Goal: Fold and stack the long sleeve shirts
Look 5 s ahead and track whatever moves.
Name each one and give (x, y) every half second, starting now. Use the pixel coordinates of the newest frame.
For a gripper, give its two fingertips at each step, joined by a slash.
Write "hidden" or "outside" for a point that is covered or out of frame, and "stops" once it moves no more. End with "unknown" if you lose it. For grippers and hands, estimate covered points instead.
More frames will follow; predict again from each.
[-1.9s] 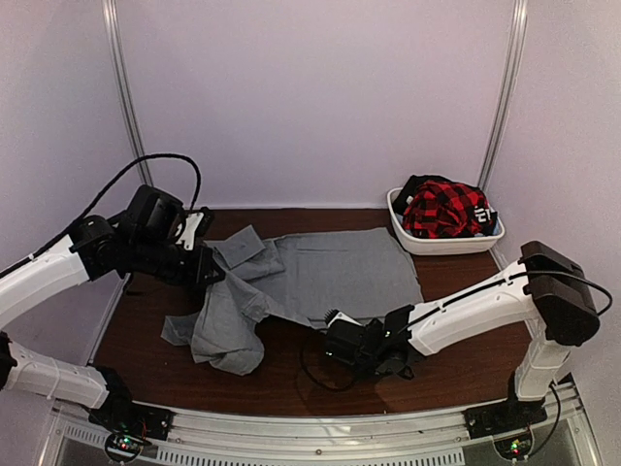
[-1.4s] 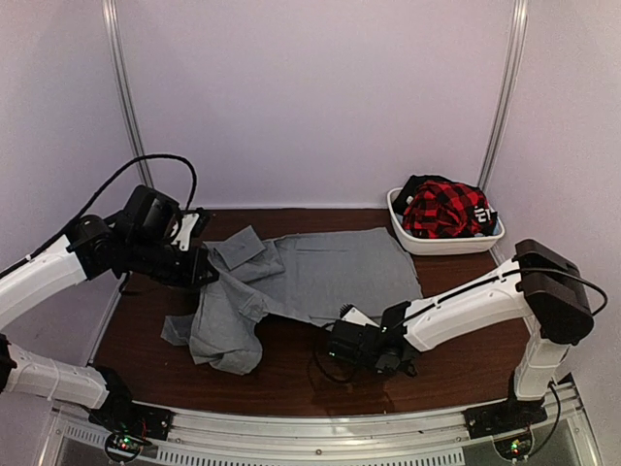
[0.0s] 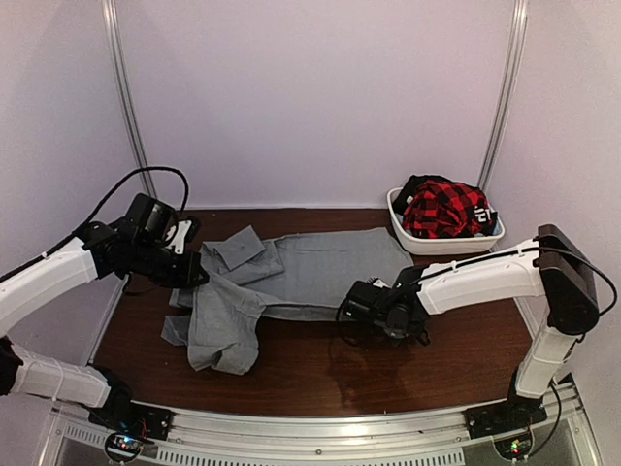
robot's left gripper: (207, 279)/(207, 279) (211, 279)/(212, 279) (214, 287)/(215, 287) (210, 291)/(217, 291) (203, 293)/(219, 294) (209, 293)/(228, 293) (218, 307)/(237, 305) (218, 293)/(237, 291) (193, 302)/(218, 302) (190, 345)/(210, 342) (215, 346)/(219, 345)
robot's right gripper: (407, 317)/(407, 317) (405, 291)/(405, 290) (397, 285)/(406, 276) (397, 281)/(410, 270) (394, 271)/(414, 259) (374, 285)/(395, 277) (382, 307)/(402, 302) (390, 319)/(412, 314) (389, 314)/(410, 309) stops

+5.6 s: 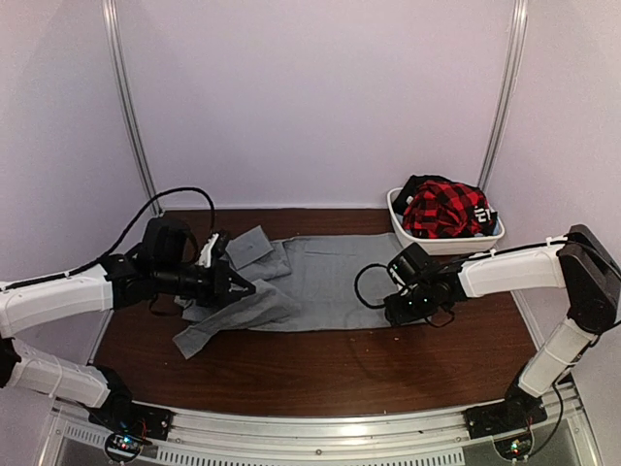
robot's left gripper: (254, 291)/(254, 291) (265, 281)/(266, 280) (253, 289)/(253, 288) (237, 254)/(237, 254) (233, 239)/(233, 239) (228, 258)/(238, 252) (203, 300)/(222, 293) (201, 319)/(215, 313) (216, 313)/(217, 312) (223, 254)/(223, 254) (236, 244)/(236, 244)
robot's right gripper: (386, 317)/(407, 311) (383, 318)/(404, 312) (352, 319)/(374, 310) (349, 321)/(370, 313) (350, 324)/(372, 315) (349, 324)/(371, 315) (346, 326)/(367, 317) (341, 329)/(362, 319) (341, 330)/(361, 320) (335, 323)/(357, 313) (296, 300)/(320, 295)

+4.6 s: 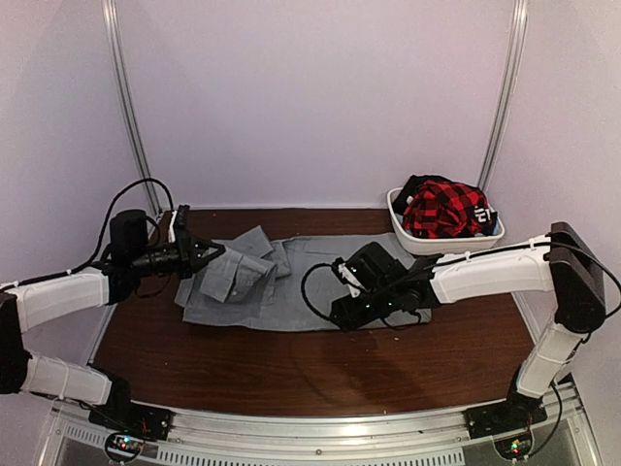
robot's left gripper: (224, 250)/(224, 249) (239, 245)/(239, 245) (256, 239)/(256, 239) (253, 238)/(253, 237) (250, 238)/(250, 237) (250, 240)/(250, 240) (252, 260)/(252, 259) (246, 258)/(249, 253) (228, 269)/(241, 262) (227, 297)/(244, 292) (229, 296)/(246, 291)
robot's right gripper: (331, 320)/(353, 311) (290, 296)/(314, 292) (271, 282)/(292, 283) (263, 283)/(280, 285) (257, 280)/(272, 279) (259, 281)/(265, 279) (285, 289)/(285, 289) (281, 257)/(281, 257) (276, 215)/(276, 215) (277, 190)/(277, 191) (279, 207)/(279, 207)

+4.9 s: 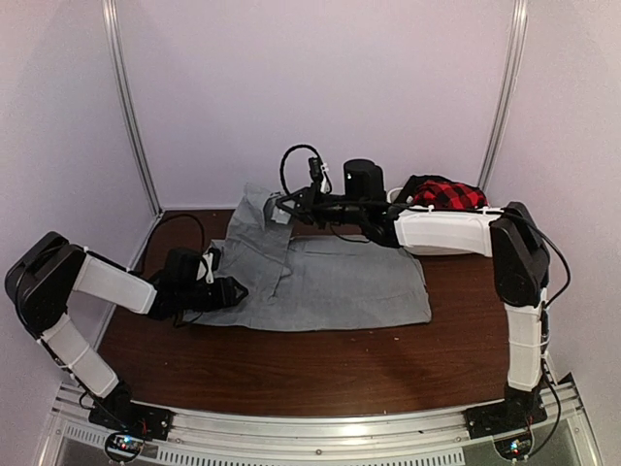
robot's left gripper: (230, 296)/(247, 292) (217, 275)/(236, 272) (210, 272)/(230, 271) (208, 273)/(229, 272) stops
robot's right gripper: (278, 203)/(279, 204) (292, 258)/(292, 258) (316, 291)/(316, 292) (340, 305)/(343, 306) (345, 307)/(355, 311) (352, 309)/(363, 315) (349, 314)/(356, 317) (365, 297)/(366, 297) (380, 287)/(384, 285) (373, 277)/(393, 275) (339, 297)/(369, 287)

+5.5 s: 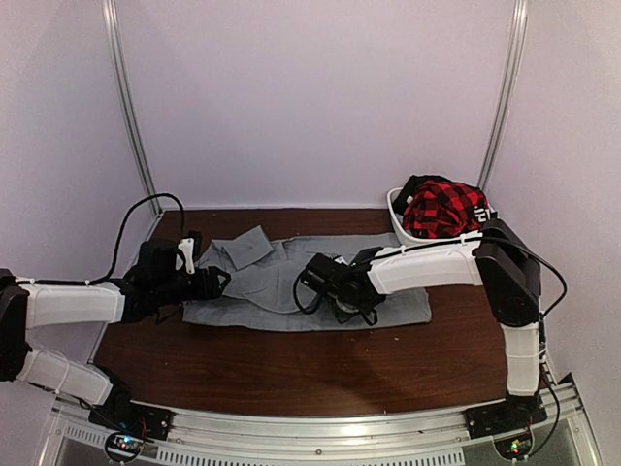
grey long sleeve shirt: (308, 283) (308, 283) (308, 283) (308, 283) (308, 283) (308, 283) (308, 283) (308, 283) (308, 283) (310, 291) (315, 307)
robot's left gripper: (208, 278)/(229, 277) (208, 278)/(229, 277) (208, 279)/(229, 278) (212, 298)/(233, 297) (209, 298)/(231, 298) (209, 298)/(230, 298) (208, 279)/(229, 279) (228, 285)/(246, 287) (229, 300)/(247, 303) (227, 323)/(245, 326) (221, 350)/(240, 353)
robot's right gripper: (346, 306)/(371, 293) (375, 301)/(391, 290) (391, 301)/(401, 293) (395, 296)/(400, 292) (399, 274)/(399, 273) (407, 302)/(416, 291) (392, 322)/(412, 304) (376, 294)/(399, 286) (384, 311)/(405, 307) (394, 319)/(414, 317) (409, 336)/(430, 336)

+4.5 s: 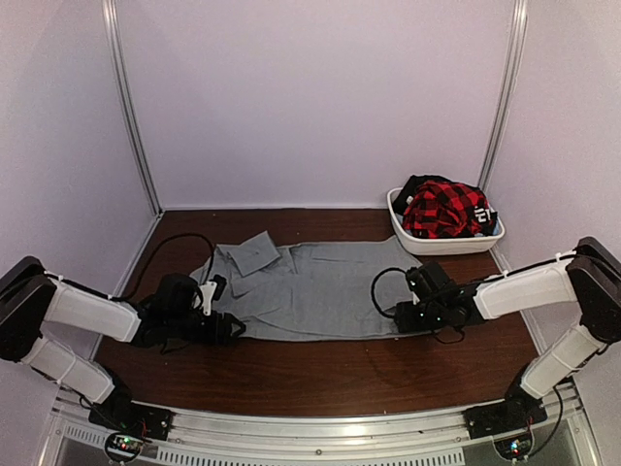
grey long sleeve shirt: (310, 291) (315, 308) (315, 308) (315, 308) (315, 308) (315, 308) (315, 308) (315, 308) (315, 308) (313, 305) (309, 300)
robot's left gripper: (226, 325)/(245, 328) (219, 349)/(238, 353) (223, 297)/(248, 299) (246, 252)/(271, 255) (250, 250)/(274, 256) (252, 250)/(252, 250) (244, 225)/(260, 231) (248, 238)/(272, 246) (256, 251)/(273, 257) (265, 254)/(265, 254) (253, 205)/(254, 206)
robot's right gripper: (395, 320)/(415, 319) (410, 337)/(431, 337) (395, 298)/(419, 298) (381, 296)/(404, 294) (377, 302)/(399, 299) (378, 308)/(399, 306) (378, 308)/(401, 306) (377, 310)/(399, 308) (375, 315)/(397, 313) (374, 318)/(396, 315) (376, 305)/(398, 302)

